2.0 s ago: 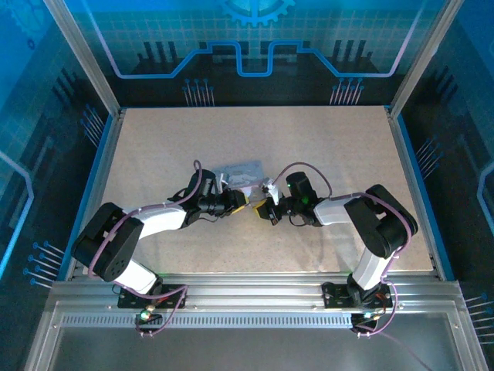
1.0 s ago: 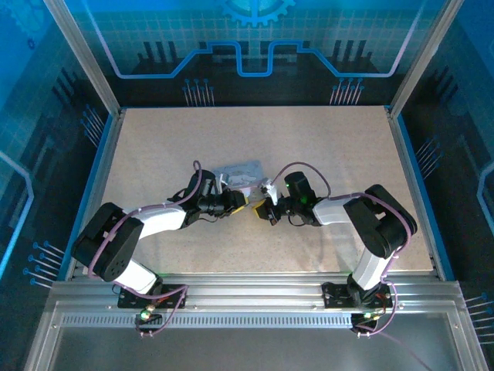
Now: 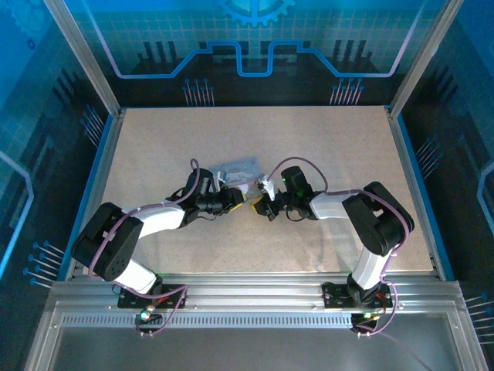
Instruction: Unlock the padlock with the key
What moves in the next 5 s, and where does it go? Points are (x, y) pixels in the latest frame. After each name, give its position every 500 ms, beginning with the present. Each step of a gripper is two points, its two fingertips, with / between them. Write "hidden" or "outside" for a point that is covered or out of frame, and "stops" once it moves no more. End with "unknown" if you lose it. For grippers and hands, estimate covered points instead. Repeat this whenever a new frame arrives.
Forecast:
light blue tin box: (235, 180) (234, 180) (234, 180) (234, 179) (234, 179) (234, 179) (233, 178) (233, 177) (231, 179) (229, 184) (226, 190)
small blue padlock: (243, 200) (243, 200) (243, 200) (242, 200) (242, 200) (243, 200) (244, 199) (244, 198) (243, 203) (239, 207) (232, 214)
small silver key: (249, 204) (249, 204) (249, 204) (249, 203) (248, 203) (248, 203) (249, 202) (249, 201) (248, 204) (243, 211) (237, 217)
robot's left gripper: (242, 202)/(245, 199) (242, 202)/(245, 199) (242, 202)/(245, 199) (242, 202)/(246, 199) (242, 202)/(246, 200) (242, 202)/(246, 199) (244, 201)/(247, 198) (244, 200)/(247, 197) (244, 207)/(252, 202) (231, 208)/(242, 202) (222, 217)/(230, 209)
robot's right gripper: (251, 206)/(251, 206) (251, 206)/(251, 206) (251, 205)/(251, 205) (251, 205)/(251, 205) (248, 205)/(248, 205) (248, 205)/(248, 205) (249, 203)/(249, 203) (249, 201)/(249, 201) (248, 206)/(248, 206) (243, 212)/(243, 212) (238, 220)/(238, 220)

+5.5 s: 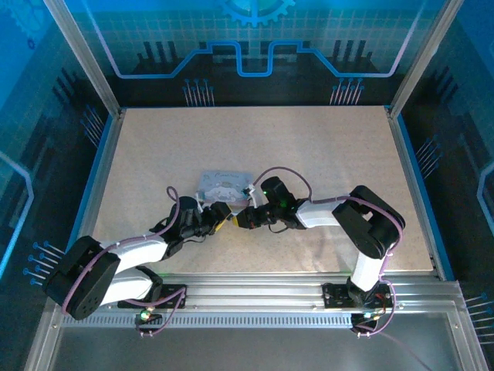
robot's left gripper: (224, 219)/(231, 210) (227, 217)/(230, 213) (229, 214)/(231, 213) (232, 212)/(233, 211) stops
robot's right gripper: (235, 222)/(235, 222) (233, 223)/(233, 223) (232, 222)/(235, 222) (237, 217)/(246, 215) (243, 218)/(254, 203) (242, 229)/(247, 210) (240, 225)/(243, 211) (238, 221)/(240, 213) (238, 218)/(238, 216) stops

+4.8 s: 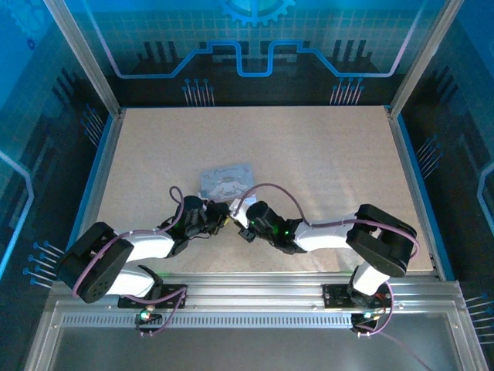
robot's left gripper: (233, 212)/(233, 210) (233, 211)/(234, 210) (233, 211)/(234, 209) (230, 218)/(236, 208) (210, 210)/(221, 197) (194, 198)/(209, 185) (202, 200)/(214, 190) (204, 197)/(214, 189) (206, 200)/(215, 194) (210, 210)/(219, 204) (216, 214)/(225, 208)
robot's right gripper: (237, 217)/(237, 216) (237, 217)/(237, 217) (237, 217)/(237, 217) (240, 217)/(240, 216) (241, 216)/(242, 216) (240, 216)/(241, 216) (239, 217)/(239, 217) (240, 218)/(243, 218) (245, 206)/(252, 205) (245, 192)/(252, 190) (252, 208)/(260, 205)

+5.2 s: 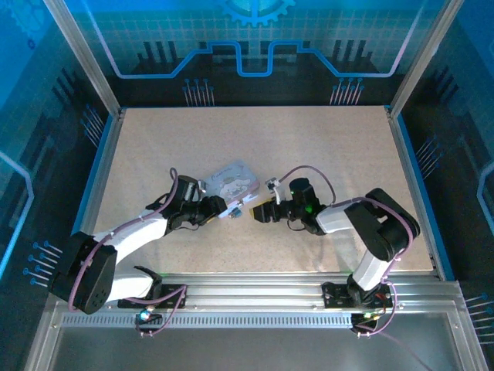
small blue padlock: (236, 213) (236, 213) (235, 212) (235, 212) (236, 212) (238, 211) (241, 210) (246, 206) (252, 201) (264, 214) (276, 236)
small silver key: (231, 218) (231, 218) (231, 217) (231, 217) (232, 217) (234, 217) (236, 215) (242, 213) (248, 206) (260, 220) (272, 242)
robot's left gripper: (216, 214)/(226, 208) (216, 214)/(226, 208) (216, 214)/(226, 208) (216, 214)/(226, 208) (216, 214)/(226, 208) (216, 214)/(226, 208) (216, 214)/(225, 208) (215, 216)/(225, 209) (206, 214)/(222, 205) (191, 207)/(211, 197) (192, 209)/(213, 198)
robot's right gripper: (251, 211)/(258, 207) (243, 209)/(249, 205) (239, 208)/(244, 205) (239, 209)/(243, 206) (240, 207)/(241, 206) (242, 207)/(242, 207) (244, 205)/(245, 205) (250, 203)/(250, 202) (257, 197)/(257, 197) (268, 210)/(268, 210) (279, 230)/(279, 230)

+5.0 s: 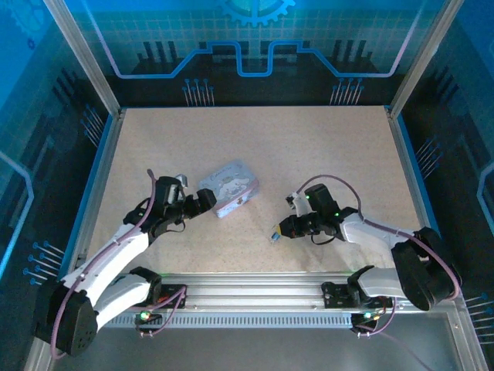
robot's left gripper: (192, 209)/(213, 198) (193, 209)/(213, 198) (193, 208)/(213, 198) (189, 207)/(210, 196) (171, 195)/(192, 183) (161, 192)/(185, 180) (151, 187)/(176, 176) (147, 183)/(174, 177) (149, 179)/(177, 176) (155, 175)/(182, 174) (160, 177)/(186, 176)
robot's right gripper: (279, 230)/(279, 230) (274, 231)/(275, 231) (274, 231)/(277, 230) (281, 220)/(287, 219) (299, 200)/(311, 198) (313, 189)/(339, 186) (326, 186)/(353, 186) (326, 182)/(353, 182) (322, 175)/(348, 173) (319, 177)/(344, 173) (319, 176)/(344, 172)

